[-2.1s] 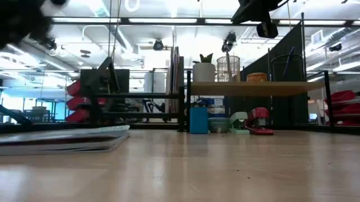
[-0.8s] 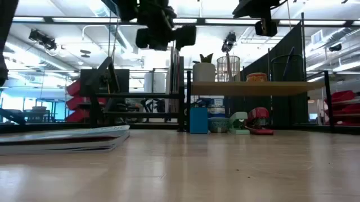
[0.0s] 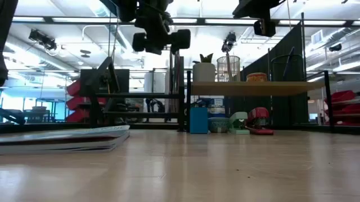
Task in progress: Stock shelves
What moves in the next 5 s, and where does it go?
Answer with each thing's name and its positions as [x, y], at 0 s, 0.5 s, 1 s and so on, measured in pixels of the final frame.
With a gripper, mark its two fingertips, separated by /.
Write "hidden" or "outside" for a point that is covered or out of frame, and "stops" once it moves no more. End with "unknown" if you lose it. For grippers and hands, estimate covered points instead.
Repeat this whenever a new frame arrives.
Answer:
teal and white magazine: [170, 83] [168, 76] [164, 65] [165, 15] [122, 8] [86, 37] [68, 78] [57, 111] [55, 117] [53, 122] [55, 126]
left gripper: [167, 53]/[174, 54] [168, 50]/[172, 51] [166, 44]/[170, 44] outside outside [93, 45]/[98, 40] [85, 69]/[90, 64] [73, 101]/[78, 97] [68, 110]/[73, 107] [62, 115]/[67, 112] [55, 120]/[65, 116]
right gripper: [231, 20]/[233, 13] [231, 18]/[232, 13] [231, 15]/[231, 11] [228, 15]/[227, 10] [226, 21]/[225, 17] [225, 24]/[223, 20] stops

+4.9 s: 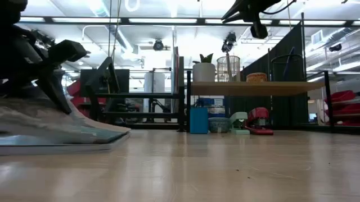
teal and white magazine: [54, 122] [57, 136] stops
pale blue magazine: [175, 83] [175, 83] [175, 83] [175, 83] [175, 83] [175, 83] [175, 83] [167, 84] [166, 79] [160, 48] [144, 16]
left gripper: [64, 117]/[70, 113] [30, 127]/[53, 123] [60, 43]/[80, 37] [141, 4]/[152, 1] [168, 47]/[178, 44] [164, 58]/[175, 56] [165, 62]/[177, 61] [162, 67]/[172, 66] [162, 65]/[168, 64] [164, 40]/[167, 39] outside
right gripper: [223, 22]/[221, 19] [223, 22]/[221, 19] [223, 22]/[222, 18] [226, 11]/[226, 7] outside outside [244, 1]/[245, 0] [243, 1]/[245, 0] [243, 1]/[245, 0] [242, 3]/[243, 1] [234, 12]/[233, 9]

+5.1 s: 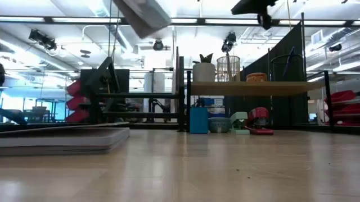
pale blue magazine: [141, 10] [98, 54] [64, 94] [58, 117] [57, 120] [60, 126] [61, 125] stops
left gripper: outside outside [71, 81]/[76, 77] [57, 112]/[62, 108] [55, 119]/[60, 116] [26, 121]/[59, 117] [77, 76]/[100, 73] [127, 30]/[142, 29] [160, 10]/[168, 10] [165, 28]/[172, 28] [171, 47]/[176, 46]
right gripper: [233, 14]/[231, 10] [228, 10]/[227, 6] [224, 7]/[223, 3] [223, 7]/[222, 3] [223, 7]/[222, 3] [223, 7]/[222, 3] [231, 5]/[230, 2] [238, 2]/[239, 1] [243, 1]/[244, 0] outside outside

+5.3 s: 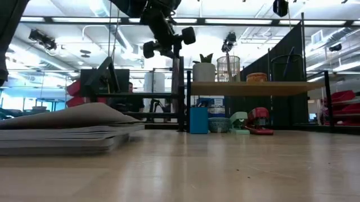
pale blue magazine: [64, 123] [64, 123] [64, 123] [64, 123] [64, 123] [64, 131] [64, 132] [64, 128] stops
pink magazine: [176, 83] [162, 58] [147, 32] [133, 7] [92, 53] [69, 100] [63, 115] [62, 118] [58, 117] [61, 116] [66, 117]
left gripper: [174, 58]/[178, 57] outside outside outside [109, 47]/[114, 43] [94, 77]/[100, 74] [85, 108]/[91, 105] [48, 112]/[82, 112] [44, 113]/[63, 113] [49, 108]/[69, 108] [57, 105]/[77, 94]
right gripper: outside outside outside [231, 11]/[229, 7] [229, 7]/[228, 4] [228, 6]/[227, 3] [226, 4]/[224, 2] outside outside outside [280, 19]/[296, 30]

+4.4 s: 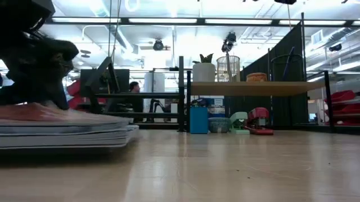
red stapler: [259, 121] [259, 121] [259, 121] [259, 121] [262, 121] [265, 121] [264, 121] [271, 121] [276, 122] [281, 120] [316, 102]
left gripper: [48, 108]/[67, 109] [55, 110]/[76, 101] [64, 83]/[81, 66] [72, 60]/[85, 37] [73, 59]/[84, 35] [74, 57]/[86, 32] [76, 55]/[88, 30] [78, 55]/[89, 29] [79, 54]/[90, 29] [81, 52]/[93, 25] [84, 51]/[95, 24]
right gripper: outside [284, 7]/[297, 19] [264, 68]/[291, 74] [249, 122]/[282, 123] [257, 133]/[284, 130] [261, 134]/[283, 131] [261, 134]/[277, 131] [282, 128]/[295, 126] [279, 129]/[290, 126] [279, 131]/[287, 127] [322, 111]/[326, 107]

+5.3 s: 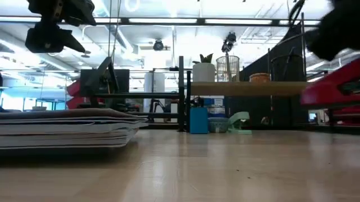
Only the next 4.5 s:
mint green stapler: [240, 123] [240, 123] [240, 123] [240, 123] [240, 123] [240, 123] [240, 123] [242, 123] [242, 123] [272, 105]
left gripper: [85, 52]/[96, 25] [85, 50]/[94, 23] [85, 49]/[92, 21] [85, 47]/[91, 19] [89, 44]/[95, 15] [89, 44]/[95, 15] [88, 44]/[94, 15] [89, 44]/[95, 15] [91, 44]/[98, 15] [93, 42]/[100, 13]
right gripper: [359, 93]/[359, 89] outside outside outside outside [258, 97]/[287, 102] [232, 123]/[268, 122] [235, 132]/[259, 133] [240, 132]/[253, 130] [288, 109]/[299, 105]

